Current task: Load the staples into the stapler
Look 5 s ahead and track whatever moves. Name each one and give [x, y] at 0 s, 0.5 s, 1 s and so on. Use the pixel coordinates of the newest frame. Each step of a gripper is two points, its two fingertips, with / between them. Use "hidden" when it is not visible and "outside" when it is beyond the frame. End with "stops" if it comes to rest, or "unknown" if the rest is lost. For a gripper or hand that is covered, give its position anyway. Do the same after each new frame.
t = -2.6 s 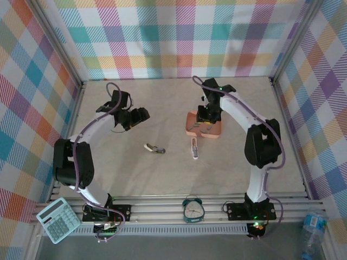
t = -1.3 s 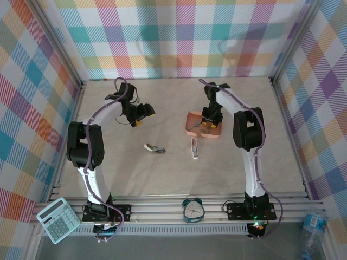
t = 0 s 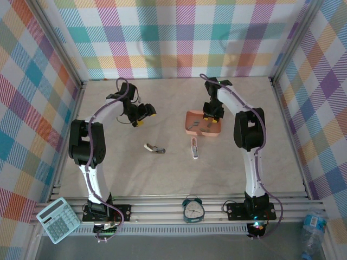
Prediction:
strip of staples: [209, 125] [209, 125] [209, 125] [209, 123] [212, 122] [217, 129] [221, 153] [220, 156] [220, 156] [220, 155] hidden
robot's left gripper: [143, 122]/[154, 115] [143, 123]/[154, 116] [143, 123]/[154, 116] [143, 123]/[154, 116] [143, 123]/[154, 116] [145, 124]/[156, 118] [150, 133]/[162, 128] [150, 133]/[162, 128] [150, 133]/[162, 128] [148, 135]/[160, 130] [137, 146]/[149, 139]
robot's right gripper: [208, 120]/[213, 121] [208, 123]/[213, 124] [207, 123]/[212, 124] [207, 122]/[211, 122] [208, 119]/[210, 120] [216, 126]/[218, 126] [219, 154]/[221, 154] [217, 153]/[222, 155] [219, 154]/[222, 155] [220, 151]/[221, 151] [219, 137]/[220, 137]

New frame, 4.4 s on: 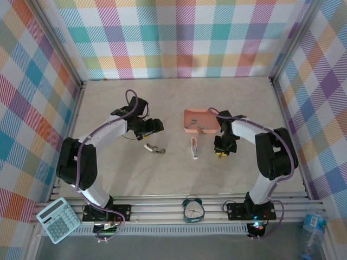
open white stapler: [155, 149] [155, 149] [155, 149] [155, 149] [156, 149] [156, 148] [156, 148] [157, 147] [163, 149] [170, 154] [175, 154]
robot's left gripper: [149, 136]/[161, 130] [137, 141]/[150, 134] [141, 153]/[154, 146] [148, 150]/[161, 143] [152, 146]/[164, 141] [148, 148]/[160, 143] [149, 147]/[158, 144] [153, 145]/[159, 144] [161, 144]/[165, 145] [174, 150]/[176, 152] [179, 150]/[180, 153]
robot's right gripper: [219, 153]/[221, 154] [220, 138]/[221, 138] [217, 135]/[218, 135] [218, 134]/[220, 134] [220, 134]/[222, 134] [220, 134]/[222, 135] [221, 135]/[222, 135] [221, 135]/[223, 135] stops

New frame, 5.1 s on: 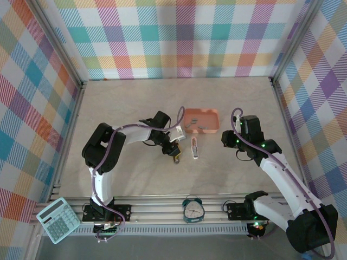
robot's left gripper: [179, 149]/[181, 154] [178, 146]/[181, 154] [172, 130]/[180, 136] [146, 125]/[159, 125] [130, 131]/[143, 126] [130, 133]/[142, 128] stops
robot's right gripper: [223, 136]/[225, 136] [223, 136]/[225, 136] [212, 141]/[214, 141] [202, 152]/[204, 152] [180, 148]/[182, 148] [175, 152]/[177, 152] stops

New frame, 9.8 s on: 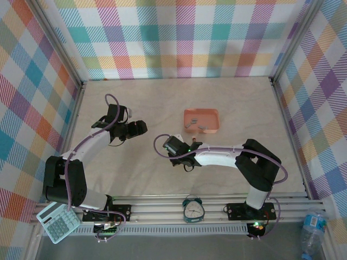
robot's left gripper: [132, 134]/[144, 129] [132, 134]/[144, 129] [133, 134]/[145, 129] [133, 134]/[145, 129] [133, 134]/[145, 129] [133, 134]/[145, 129] [134, 133]/[146, 128] [154, 126]/[163, 127] [170, 132]/[169, 141] [177, 137]/[171, 145] [176, 141]/[170, 147]
robot's right gripper: [175, 155]/[177, 154] [174, 156]/[178, 154] [175, 153]/[179, 152] [174, 154]/[177, 154] [173, 153]/[175, 152] [175, 155]/[177, 155] [174, 153]/[176, 153] [180, 159]/[186, 158] [186, 159]/[192, 159] [192, 157]/[198, 157] [194, 158]/[200, 158]

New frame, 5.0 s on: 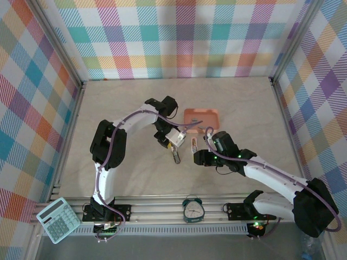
open white stapler: [175, 154] [174, 154] [173, 154] [173, 153] [173, 153] [173, 154] [173, 154] [170, 154] [168, 155] [167, 156] [164, 159]
robot's left gripper: [176, 140]/[170, 147] [172, 149]/[167, 154] [170, 148]/[165, 155] [170, 144]/[166, 153] [167, 143]/[163, 152] [168, 145]/[165, 153] [168, 147]/[166, 152] [167, 148]/[166, 151] [163, 148]/[162, 151] [160, 151]/[159, 153] [158, 154]/[157, 157]
robot's right gripper: [194, 158]/[200, 158] [192, 158]/[198, 158] [189, 161]/[194, 162] [186, 157]/[192, 159] [188, 154]/[194, 155] [184, 156]/[190, 158] [183, 158]/[189, 159] [180, 155]/[185, 156] [175, 153]/[180, 155] [172, 156]/[176, 157] [173, 158]/[178, 159]

